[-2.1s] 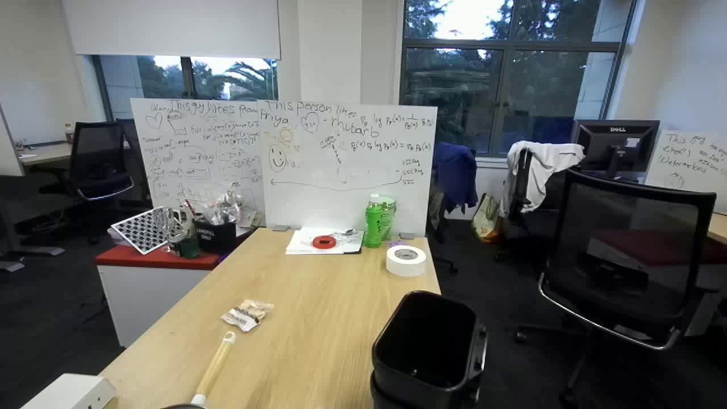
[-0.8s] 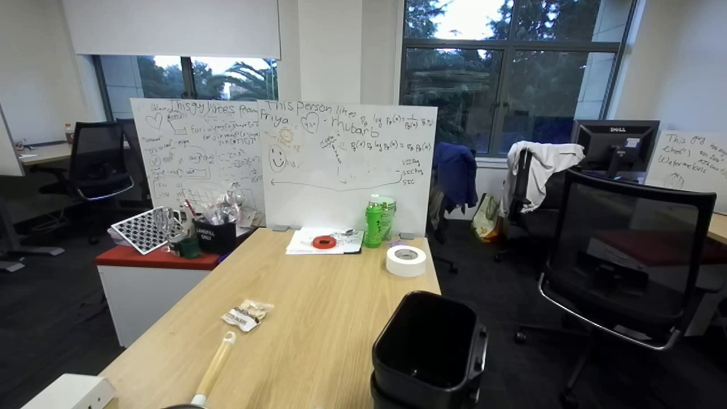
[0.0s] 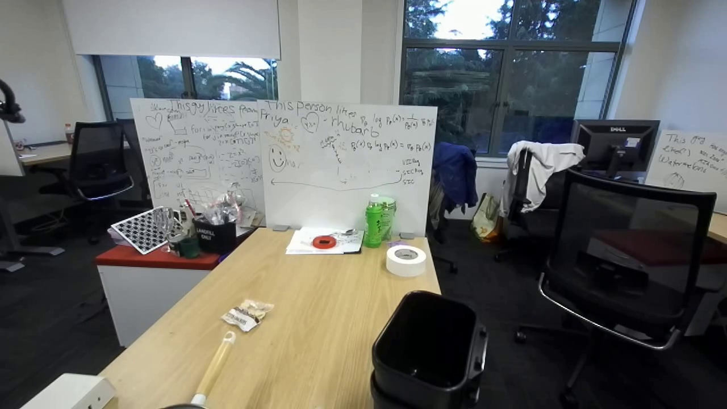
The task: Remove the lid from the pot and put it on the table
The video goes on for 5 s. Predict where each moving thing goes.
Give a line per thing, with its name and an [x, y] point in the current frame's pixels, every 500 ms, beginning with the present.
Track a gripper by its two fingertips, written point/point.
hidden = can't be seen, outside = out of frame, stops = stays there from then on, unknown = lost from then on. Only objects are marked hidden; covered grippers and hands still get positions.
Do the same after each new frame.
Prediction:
gripper: outside [5, 310]/[60, 262] [7, 306]/[63, 258] [61, 327]/[122, 274] [92, 333]/[153, 280] [81, 354]/[149, 302] [106, 382]/[177, 338] [109, 380]/[180, 337] outside/[199, 384] outside outside

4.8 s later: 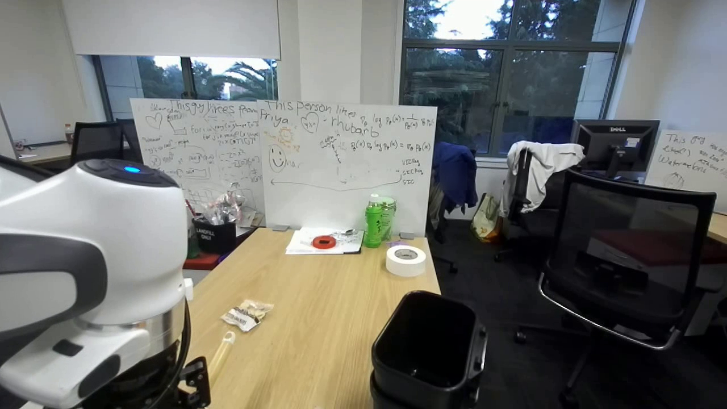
glass lid with wooden knob: hidden hidden hidden hidden [174, 408] [147, 407] [107, 389] [91, 366] [99, 355] [128, 353] [161, 358]
gripper: outside outside outside outside outside outside [92, 392]/[126, 374] [77, 356]/[107, 340] [96, 346]/[121, 333] [119, 344]/[141, 335] [168, 351]/[188, 343]

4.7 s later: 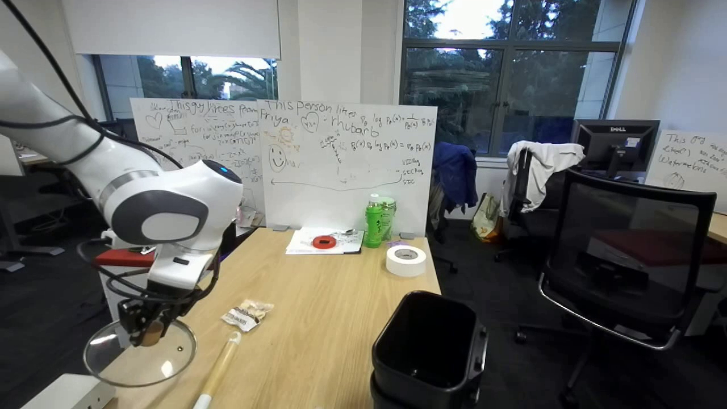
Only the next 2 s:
glass lid with wooden knob: [140, 352] [171, 360] [202, 368] [199, 372] [198, 374]
gripper: [137, 344]/[158, 336] [181, 351]/[200, 343] [186, 359]/[213, 346] [159, 364]/[205, 346] [100, 337]/[154, 319]

